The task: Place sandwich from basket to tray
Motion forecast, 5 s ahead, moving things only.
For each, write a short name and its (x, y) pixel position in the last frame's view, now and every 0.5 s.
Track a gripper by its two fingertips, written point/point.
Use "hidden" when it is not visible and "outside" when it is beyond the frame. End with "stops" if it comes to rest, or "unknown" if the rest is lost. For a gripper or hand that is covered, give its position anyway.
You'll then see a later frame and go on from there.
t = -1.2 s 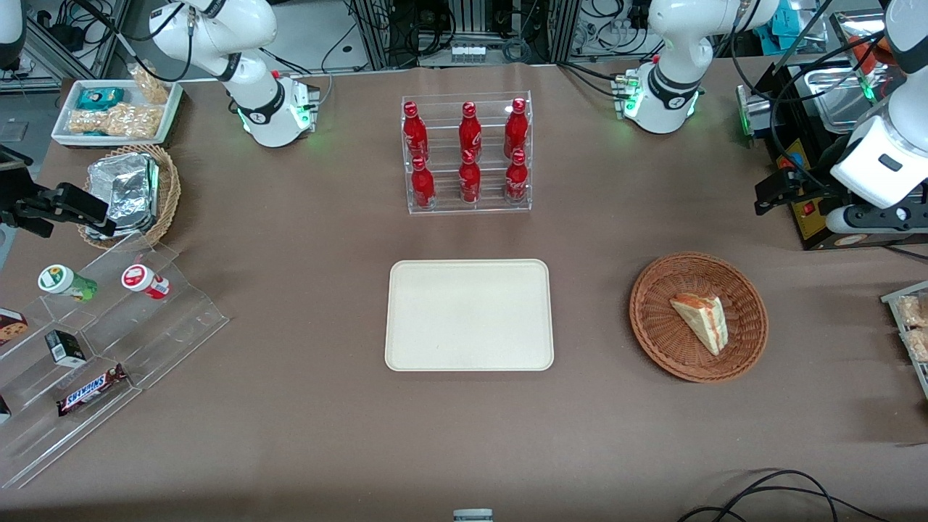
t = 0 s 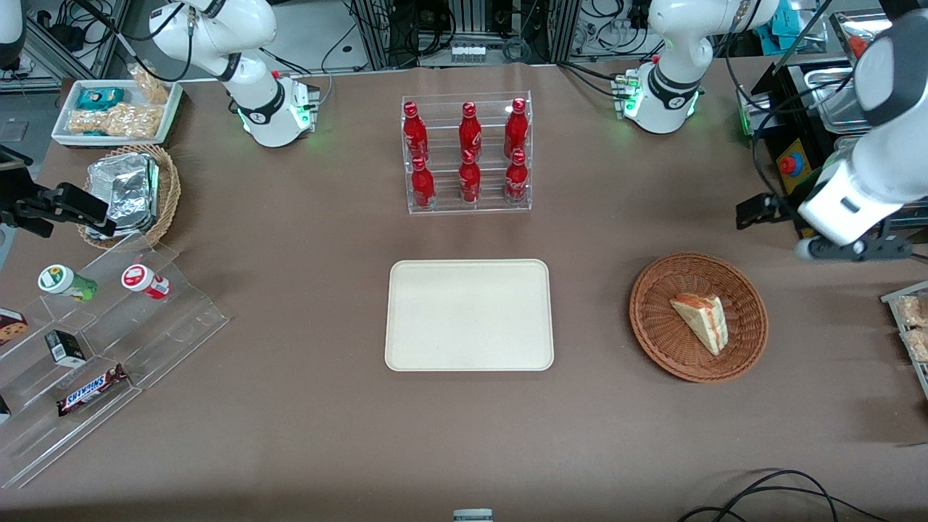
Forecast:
triangular sandwich: (702, 319) (702, 319) (702, 319) (703, 317) (699, 307) (643, 290) (530, 309) (469, 309) (463, 305) (465, 309) (468, 313)
gripper: (741, 224)/(795, 224) (709, 279)/(754, 277) (698, 308)/(731, 289) (697, 321)/(717, 301) (709, 300)/(716, 293) (642, 280)/(648, 277) (521, 292)/(528, 291) (469, 295)/(476, 295) (463, 290)/(469, 290) (464, 296)/(470, 295) (465, 305)/(485, 302)

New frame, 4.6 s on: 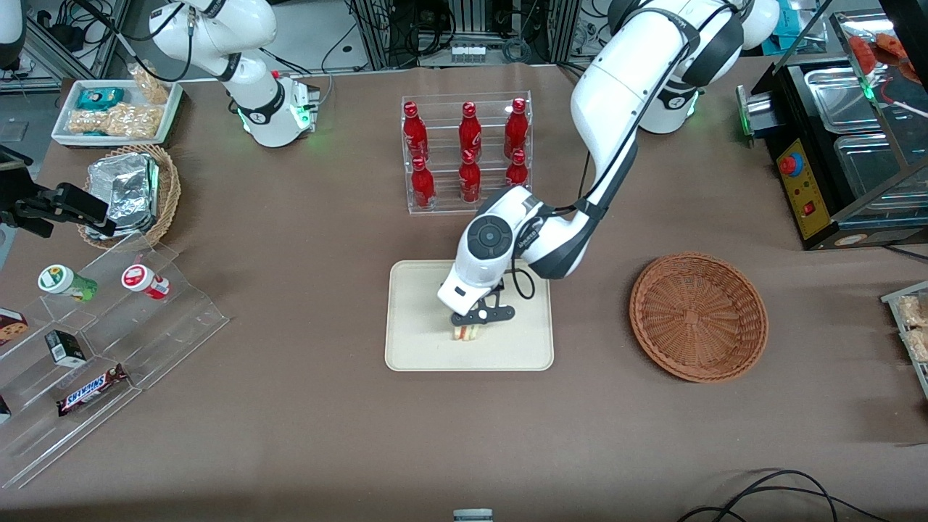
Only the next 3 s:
gripper: (466, 298)/(472, 298) (461, 305)/(488, 301) (490, 265)/(537, 255) (582, 275)/(628, 257) (681, 235)/(731, 223) (735, 207)/(790, 203) unknown

